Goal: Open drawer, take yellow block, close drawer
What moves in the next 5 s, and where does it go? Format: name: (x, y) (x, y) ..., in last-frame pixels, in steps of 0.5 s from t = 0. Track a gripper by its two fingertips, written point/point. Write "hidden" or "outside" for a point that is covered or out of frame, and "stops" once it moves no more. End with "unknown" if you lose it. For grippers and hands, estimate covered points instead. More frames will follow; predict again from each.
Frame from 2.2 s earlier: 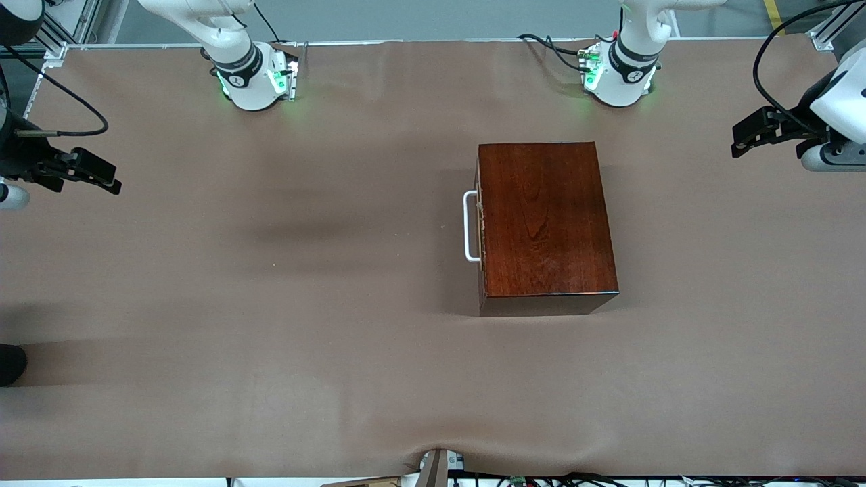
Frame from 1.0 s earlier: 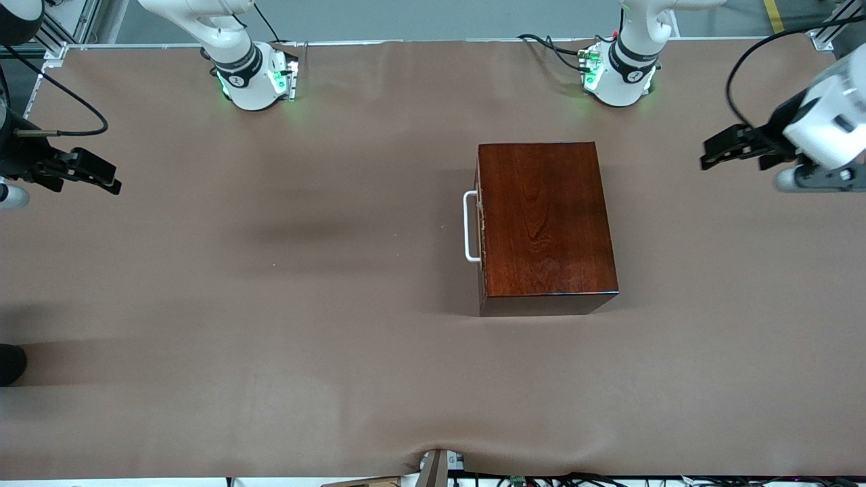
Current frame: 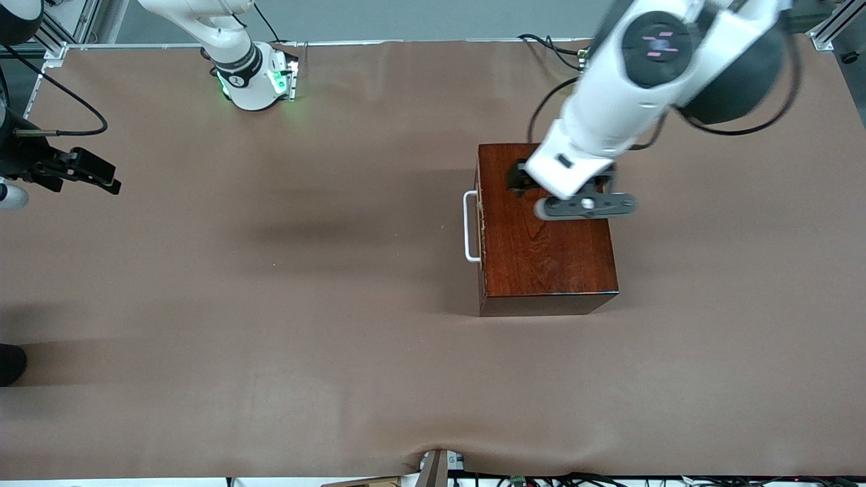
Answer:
robot's left gripper: (519, 193)/(570, 191) (442, 203)/(490, 202) (428, 192)/(475, 187) (430, 198)/(476, 190) (407, 188)/(453, 183) (396, 229)/(438, 226) (415, 232)/(455, 228) (427, 229)/(465, 227) (429, 230)/(467, 227) (429, 229)/(467, 225) (419, 227)/(456, 223)

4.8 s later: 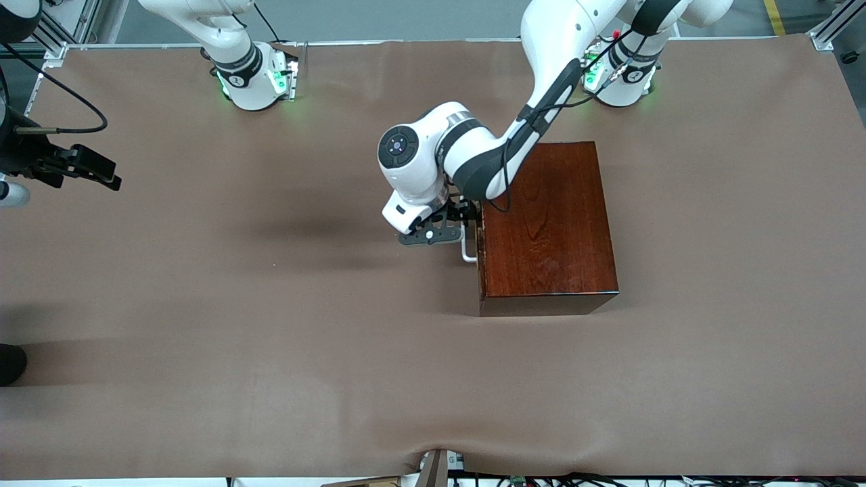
wooden drawer with white handle: (532, 227) (517, 227) (505, 227) (496, 228) (486, 228) (476, 228) (466, 227) stops
yellow block: hidden hidden (488, 258) (480, 258) (470, 258) (459, 258) (449, 257) stops
robot's left gripper: (427, 227)/(464, 223) (410, 226)/(447, 223) (398, 224)/(435, 223) (392, 224)/(429, 223) (379, 223)/(417, 223) (373, 224)/(411, 226) (360, 218)/(398, 222) (356, 221)/(395, 225) (359, 231)/(400, 234) (406, 260)/(453, 256) (563, 317)/(606, 297)
robot's right gripper: (63, 183)/(117, 185) (63, 183)/(117, 185) (63, 182)/(116, 185) (62, 182)/(116, 185) (62, 182)/(116, 185) (62, 182)/(116, 185) (63, 182)/(116, 185) (63, 182)/(116, 185) (64, 182)/(117, 185) (90, 175)/(137, 191) (209, 156)/(234, 194)

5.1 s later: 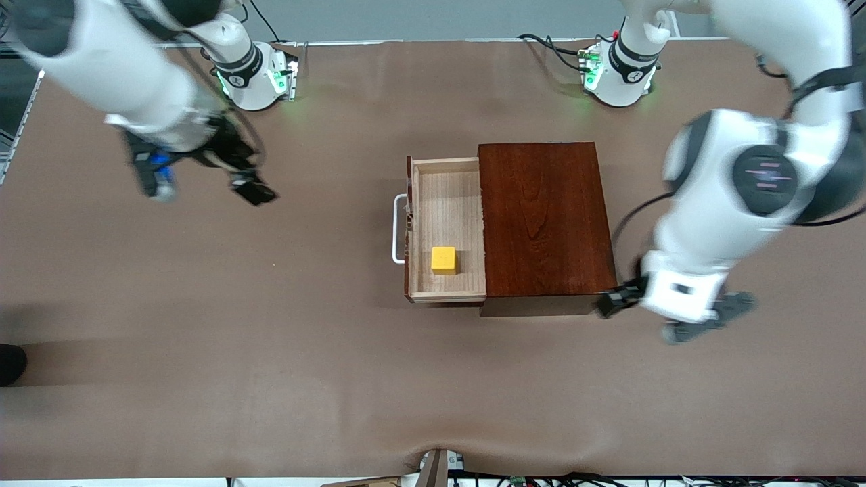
yellow block: (444, 260) (444, 260) (444, 260) (444, 260) (444, 260) (426, 249) (388, 228) (351, 207) (279, 200) (177, 204) (175, 227)
robot's left gripper: (604, 315)/(648, 294) (731, 268)/(781, 256) (751, 178)/(813, 176) (729, 149)/(789, 151) (728, 151)/(789, 155) (720, 161)/(780, 166) (722, 163)/(781, 168) (713, 161)/(772, 168) (720, 161)/(780, 167) (722, 161)/(782, 167) (731, 161)/(791, 168)
robot's right gripper: (250, 156)/(270, 197) (389, 170)/(392, 214) (429, 206)/(428, 246) (444, 223)/(442, 261) (445, 231)/(442, 267) (445, 237)/(443, 269) (443, 227)/(442, 250) (390, 187)/(396, 212) (250, 184)/(270, 202) (166, 194)/(188, 201) (160, 224)/(181, 228)

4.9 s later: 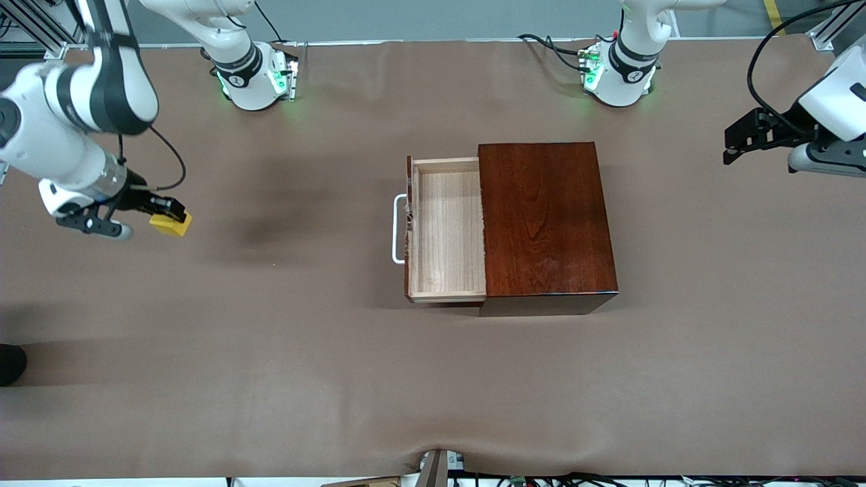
yellow block: (171, 223) (186, 236) (196, 236) (202, 231) (209, 226) stops
robot's left gripper: (727, 161)/(787, 168) (731, 160)/(792, 168) (731, 160)/(792, 168) (731, 160)/(792, 168) (731, 160)/(792, 168) (705, 171)/(764, 179) (547, 202)/(599, 200) (443, 204)/(485, 188) (394, 218)/(419, 187) (380, 229)/(382, 192) (383, 236)/(380, 199)
robot's right gripper: (159, 213)/(181, 218) (171, 235)/(190, 238) (190, 219)/(209, 221) (196, 221)/(219, 222) (167, 226)/(202, 226) (96, 205)/(142, 205) (61, 182)/(114, 181) stops

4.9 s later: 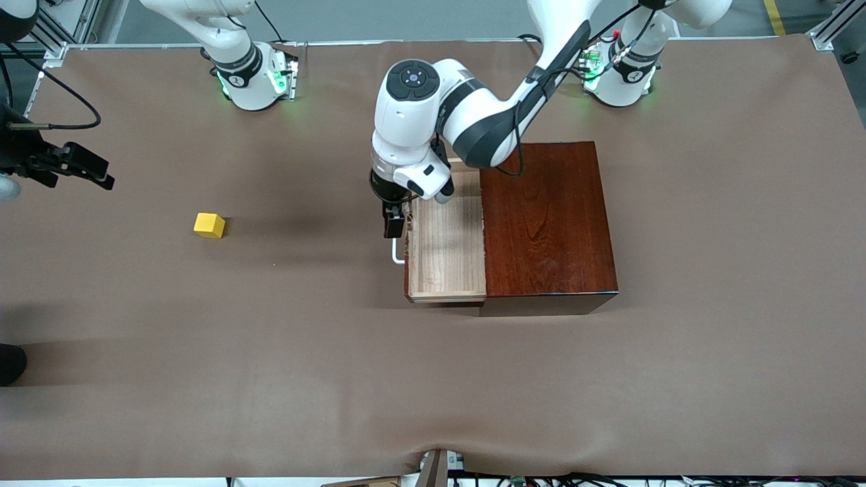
wooden drawer with white handle: (463, 229) (463, 229) (463, 229) (466, 229) (474, 229) (485, 229) (503, 229) (525, 228) (533, 227) stops
robot's left gripper: (387, 235)/(382, 198) (379, 236)/(379, 201) (392, 244)/(392, 209) (400, 244)/(400, 209) (409, 243)/(410, 208) (422, 243)/(424, 207) (439, 244)/(440, 208) (467, 243)/(466, 207) (476, 242)/(475, 206) (467, 238)/(467, 202) (511, 258)/(507, 216)

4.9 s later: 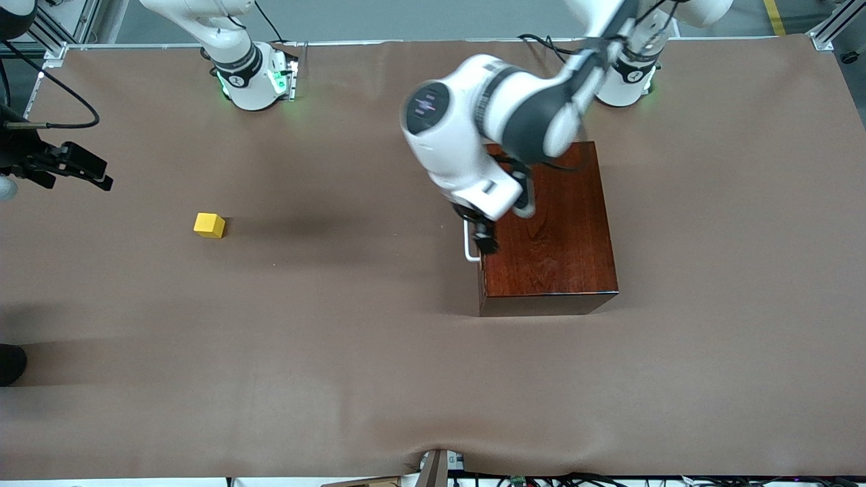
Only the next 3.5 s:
robot's left gripper: (497, 250)/(494, 210) (619, 297)/(609, 250) (749, 305)/(740, 253) (828, 265)/(835, 215) (794, 207)/(830, 174) (763, 158)/(818, 145) (749, 153)/(810, 153) (741, 154)/(801, 155)

